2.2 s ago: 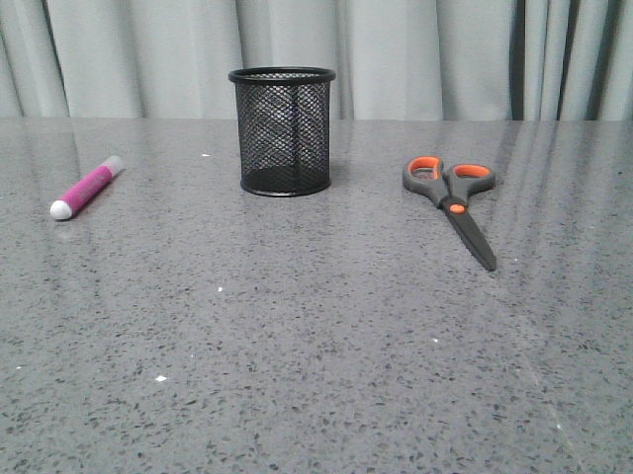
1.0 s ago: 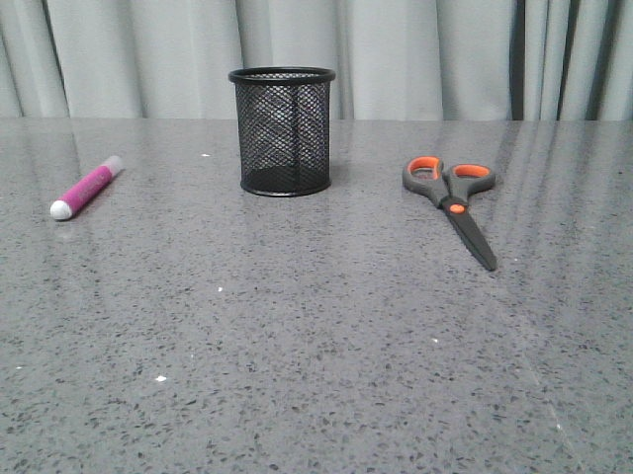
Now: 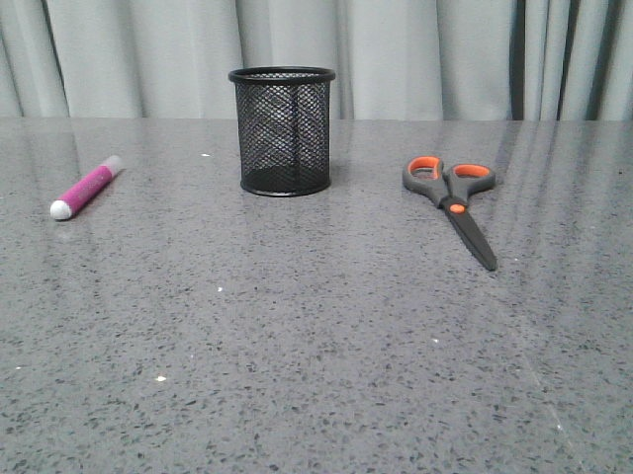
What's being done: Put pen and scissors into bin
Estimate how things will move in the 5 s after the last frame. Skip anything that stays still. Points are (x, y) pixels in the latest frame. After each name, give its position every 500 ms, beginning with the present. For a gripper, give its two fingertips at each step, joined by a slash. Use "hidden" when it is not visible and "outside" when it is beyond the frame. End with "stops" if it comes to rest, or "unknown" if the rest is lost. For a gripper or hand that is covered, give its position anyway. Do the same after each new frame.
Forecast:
robot's left gripper: outside outside outside outside outside outside (45, 158)/(89, 151) (83, 198)/(124, 194) (89, 218)/(126, 216) (98, 217)/(128, 218) (98, 221)/(111, 222)

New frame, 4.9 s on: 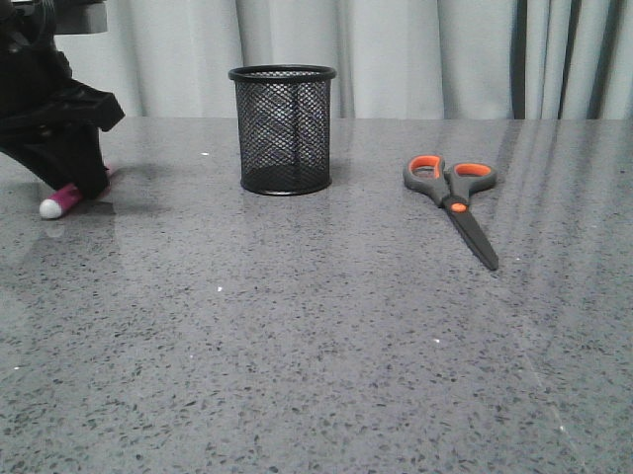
pink pen: (82, 188) (63, 135) (57, 42) hidden (284, 18) (281, 40) (280, 79) (292, 113) (284, 113) stops
robot's left gripper: (94, 219)/(117, 221) (77, 197)/(86, 199) (90, 46)/(99, 46) outside (301, 17)/(311, 17) (303, 74)/(313, 75) (306, 81)/(316, 82) (292, 66)/(323, 68) outside outside outside

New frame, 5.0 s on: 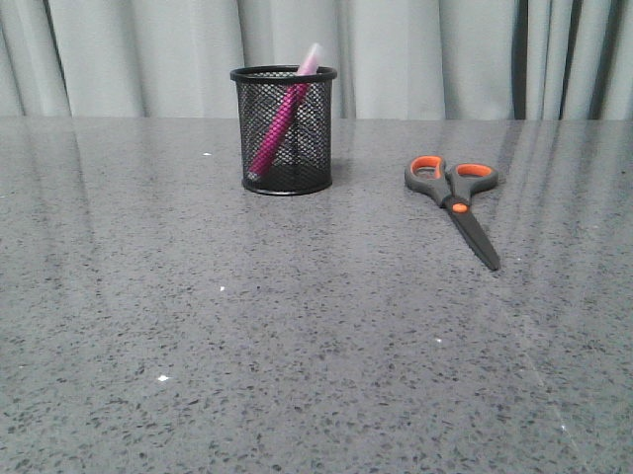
grey and orange scissors: (455, 199) (455, 199) (455, 199) (455, 199) (455, 199) (455, 199) (455, 199) (453, 197) (451, 132) (415, 31) (326, 5)
robot's right gripper: outside outside (519, 80)/(578, 88) (450, 152)/(505, 152) (432, 191)/(485, 190) (437, 200)/(489, 196) (430, 201)/(481, 196) (437, 201)/(466, 198) (428, 124)/(453, 123) outside outside

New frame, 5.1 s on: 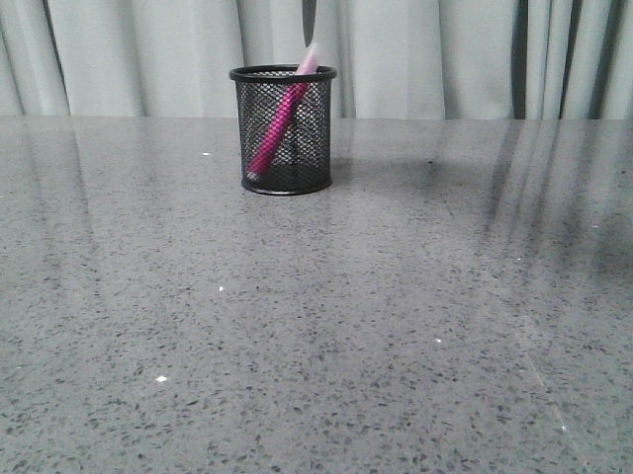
pink pen: (284, 113) (284, 113) (284, 113) (284, 113) (284, 113) (284, 112) (284, 111) (269, 115) (259, 118) stops
grey and orange scissors: (309, 0) (307, 6) (302, 31) (291, 53) (287, 59) (289, 62) (292, 66) (276, 79) (263, 87) stops
robot's right gripper: outside outside outside/(322, 4) (273, 24)/(294, 23) (271, 30)/(293, 29) (270, 30)/(294, 29) (269, 36)/(298, 34) (262, 34)/(301, 31) outside outside outside

